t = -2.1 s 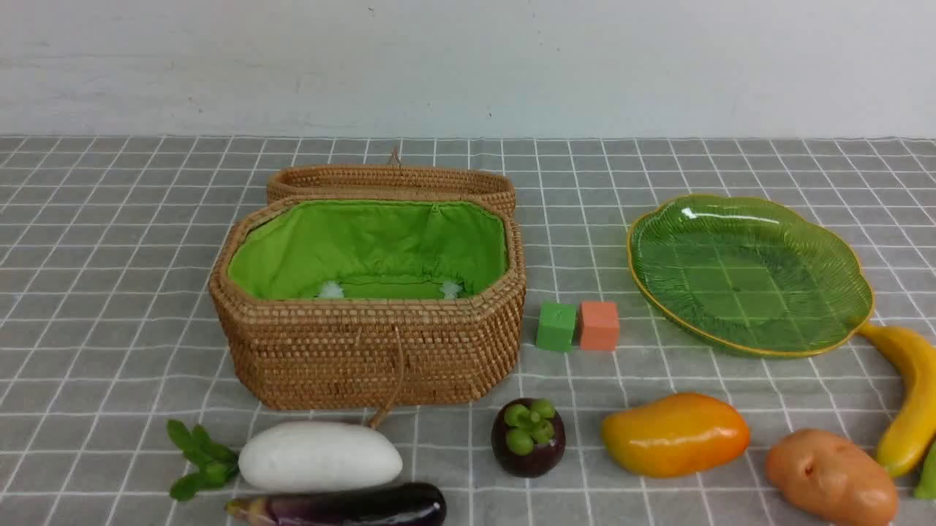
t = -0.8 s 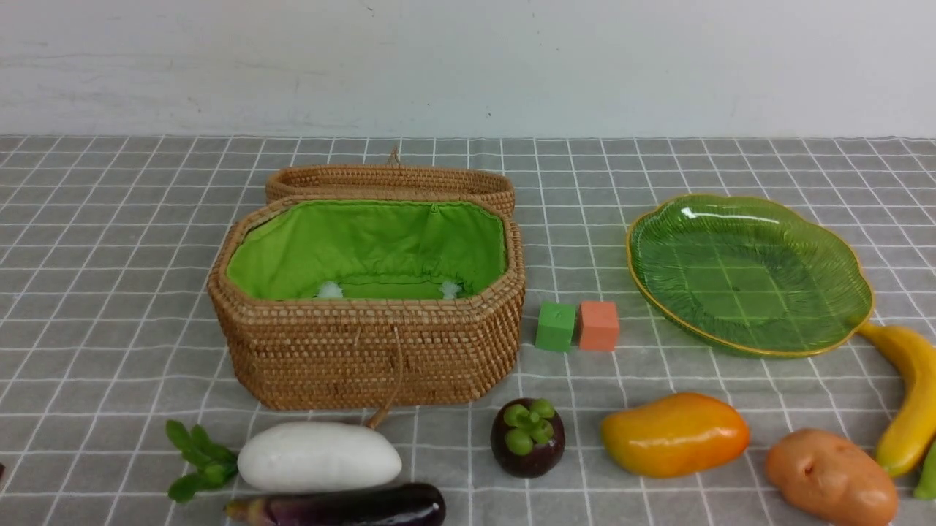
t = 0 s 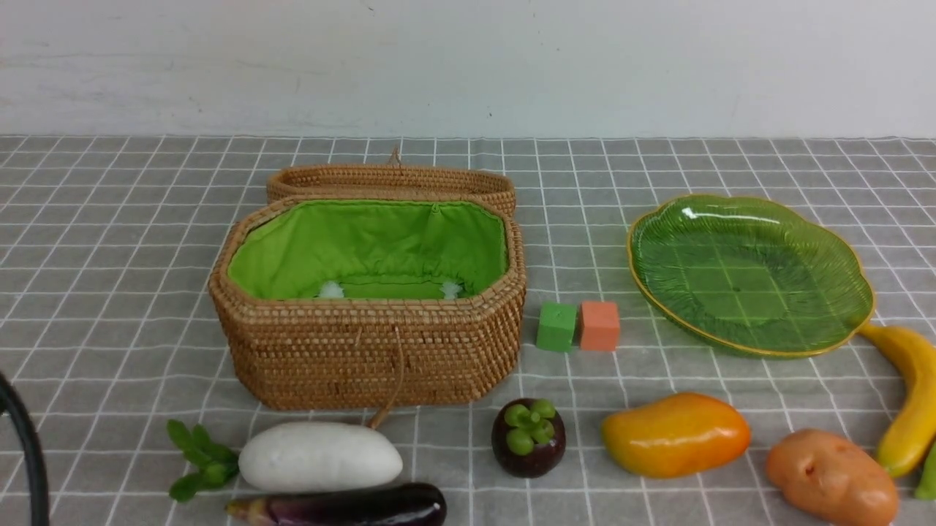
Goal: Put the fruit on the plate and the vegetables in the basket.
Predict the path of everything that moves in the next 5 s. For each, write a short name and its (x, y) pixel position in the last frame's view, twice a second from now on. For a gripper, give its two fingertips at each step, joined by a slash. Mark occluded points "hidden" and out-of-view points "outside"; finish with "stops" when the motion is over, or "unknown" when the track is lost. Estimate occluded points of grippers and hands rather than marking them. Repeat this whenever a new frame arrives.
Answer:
white radish with green leaves: (301, 457) (301, 457) (302, 460) (303, 463) (297, 458) (259, 418) (304, 259) (352, 205) (371, 256) (389, 295) (389, 295)
purple eggplant: (345, 508) (345, 508) (353, 505) (363, 501) (371, 498) stops
robot's left gripper: outside (174, 417)/(215, 417) (292, 407)/(328, 470) (307, 422)/(334, 483) (304, 432)/(327, 483) (257, 378)/(284, 434) (297, 155)/(329, 219) (340, 180)/(372, 230) (326, 173)/(371, 240) (127, 395)/(172, 452) (351, 440)/(388, 489)

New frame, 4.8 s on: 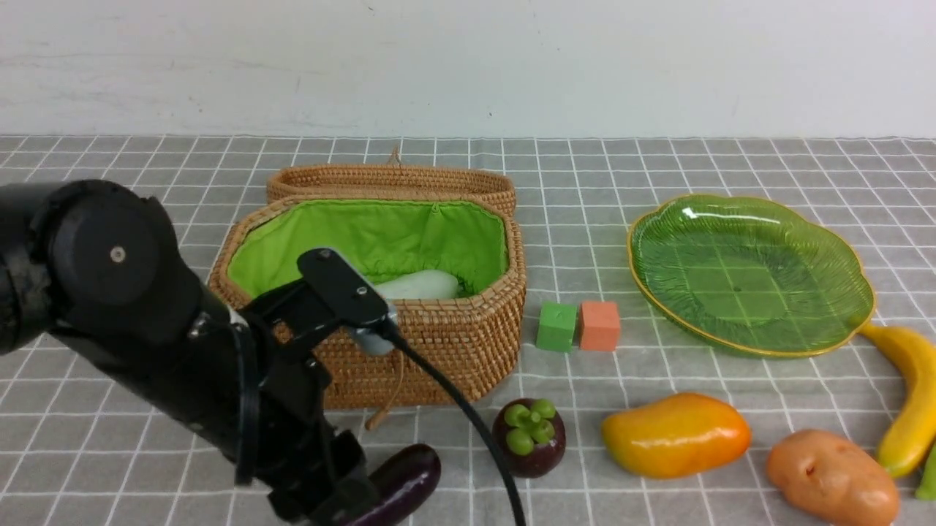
purple eggplant: (371, 498) (374, 501) (358, 510) (387, 317) (411, 219) (430, 262) (445, 297) stops
robot's left gripper: (315, 456)/(350, 511) (358, 516)/outside outside (336, 234)/(357, 284) (414, 212)/(435, 256) (382, 227)/(416, 295) (114, 205)/(157, 225) (67, 453)/(67, 453) (74, 437)/(74, 437) outside outside

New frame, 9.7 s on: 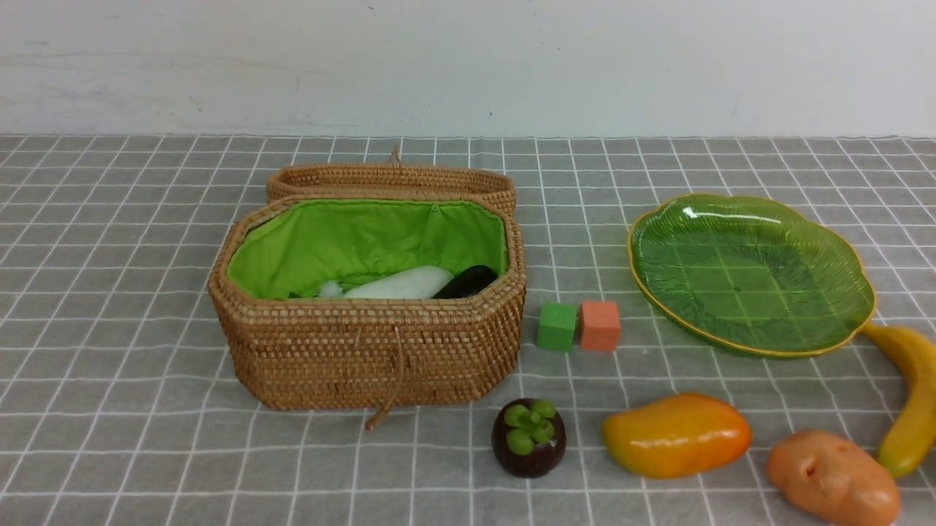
green cucumber: hidden hidden hidden (352, 281) (309, 297) stops
brown potato: (832, 478) (832, 478) (832, 478) (832, 478) (832, 478) (834, 460) (762, 345) (377, 129) (411, 250) (414, 288) (414, 288)
dark purple mangosteen: (528, 437) (528, 437) (528, 437) (528, 437) (528, 437) (528, 437) (528, 437) (528, 437) (528, 437) (528, 437) (549, 418)
robot's right gripper: outside (748, 22)/(792, 52) (362, 109)/(408, 106) (421, 129)/(480, 122) (830, 326)/(911, 311) (790, 496)/(851, 460) (782, 315)/(856, 292) (356, 140)/(406, 107) (380, 240)/(441, 217) (532, 281)/(598, 250) (492, 456)/(547, 427)

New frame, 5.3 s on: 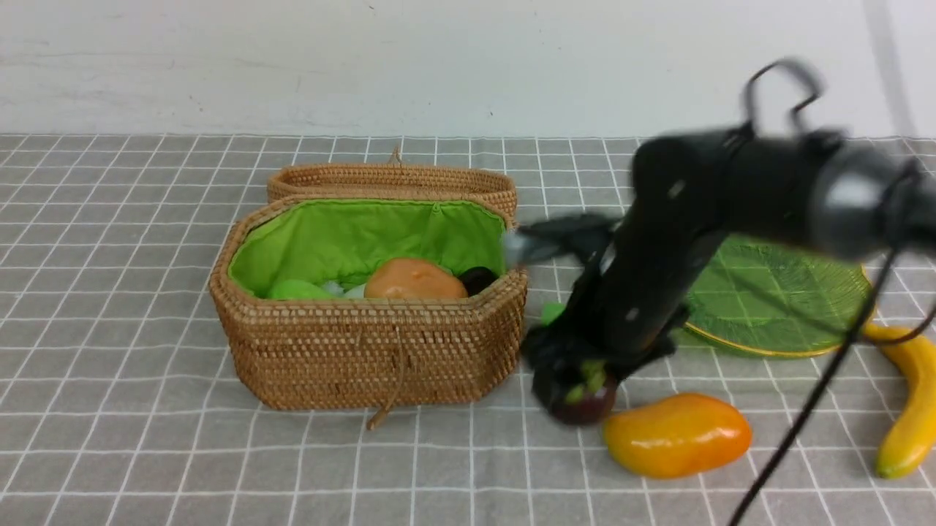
dark purple mangosteen: (581, 389) (684, 295) (720, 267) stops
orange mango: (676, 435) (676, 435) (676, 435) (683, 408) (695, 363) (707, 318) (772, 234) (792, 292) (786, 277) stops
robot's right gripper: (543, 399)/(600, 378) (701, 222)/(758, 228) (704, 248)/(771, 255) (707, 378)/(718, 321) (682, 477)/(673, 406) (680, 447)/(676, 381) (753, 204)/(813, 200) (764, 254)/(832, 271) (769, 261)/(832, 285) (833, 307)/(907, 325) (924, 316)/outside

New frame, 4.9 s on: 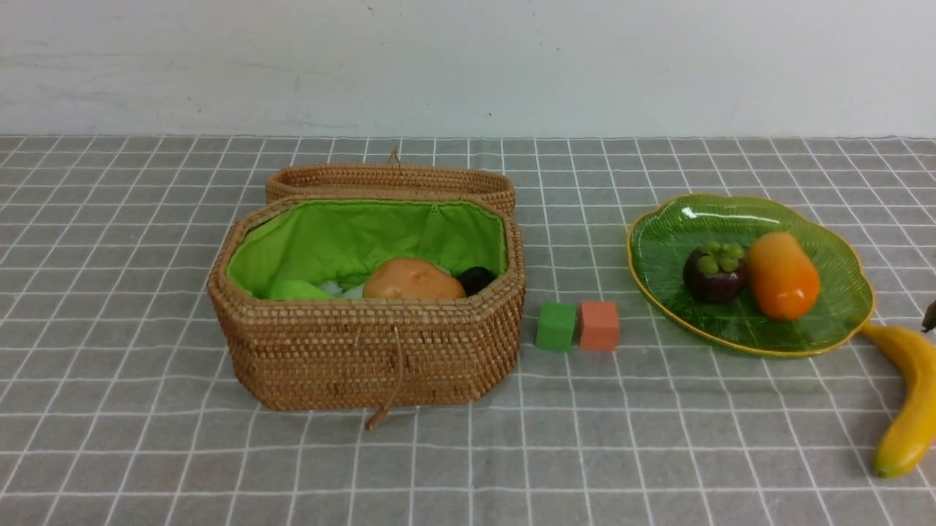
dark purple mangosteen: (715, 272) (715, 272) (715, 272) (715, 272) (711, 273) (705, 271) (699, 270) stops
orange mango: (784, 275) (784, 275) (784, 275) (784, 275) (777, 270) (768, 268) (760, 265) stops
yellow banana: (910, 396) (910, 396) (920, 396) (880, 232) (816, 283) (807, 285) (798, 287) stops
robot's right gripper: (929, 318)/outside (910, 338)/outside (913, 401)/outside (874, 233)/(910, 247) (824, 264)/(872, 281) (913, 199)/outside outside outside outside stops

